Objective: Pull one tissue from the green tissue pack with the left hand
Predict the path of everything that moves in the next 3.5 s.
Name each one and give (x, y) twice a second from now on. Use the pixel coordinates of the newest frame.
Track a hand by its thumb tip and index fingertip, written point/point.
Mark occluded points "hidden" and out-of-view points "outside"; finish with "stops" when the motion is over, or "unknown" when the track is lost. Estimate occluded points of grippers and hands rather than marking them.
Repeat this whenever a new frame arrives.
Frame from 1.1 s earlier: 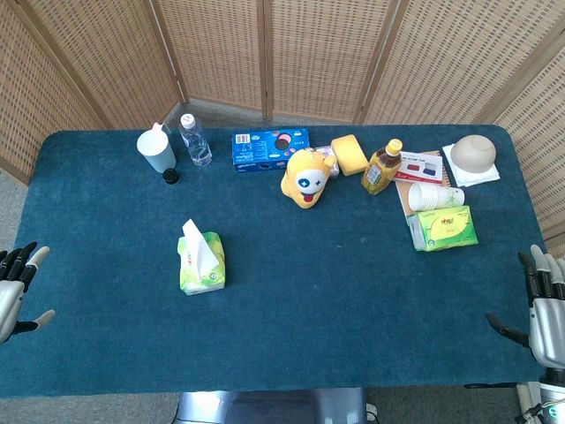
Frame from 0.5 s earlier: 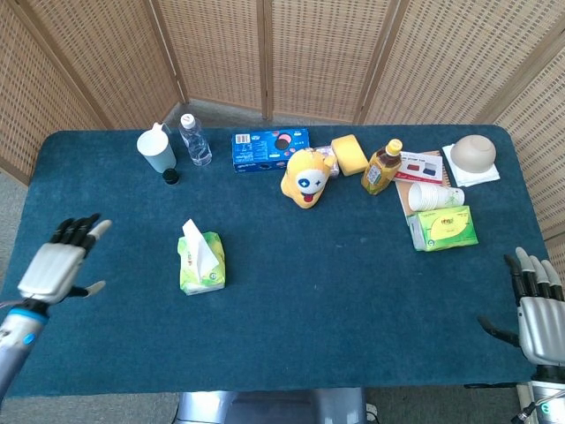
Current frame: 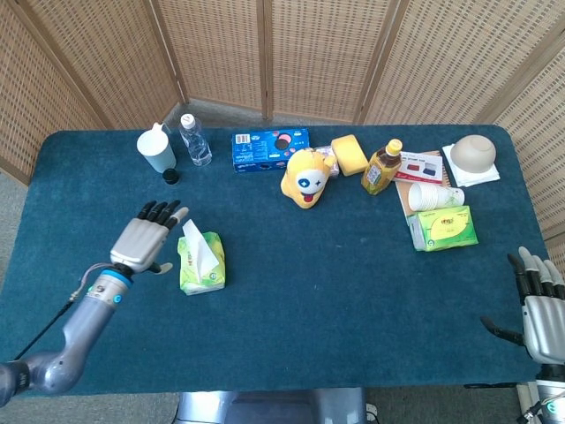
white tissue: (200, 251) (200, 251) (197, 255) (187, 247) (179, 271) (173, 331) (145, 347) (137, 352)
left robot hand: (170, 266)/(187, 209) (185, 265)/(201, 220) (185, 253)/(191, 242) (176, 246)/(183, 232) (159, 273)/(167, 260) (156, 330)/(168, 310) (122, 343)/(144, 288) (88, 333)/(108, 270)
right robot hand: (482, 318)/(509, 255) (477, 320)/(503, 256) (476, 321)/(501, 257) (477, 321)/(502, 257) (473, 322)/(496, 258) stops

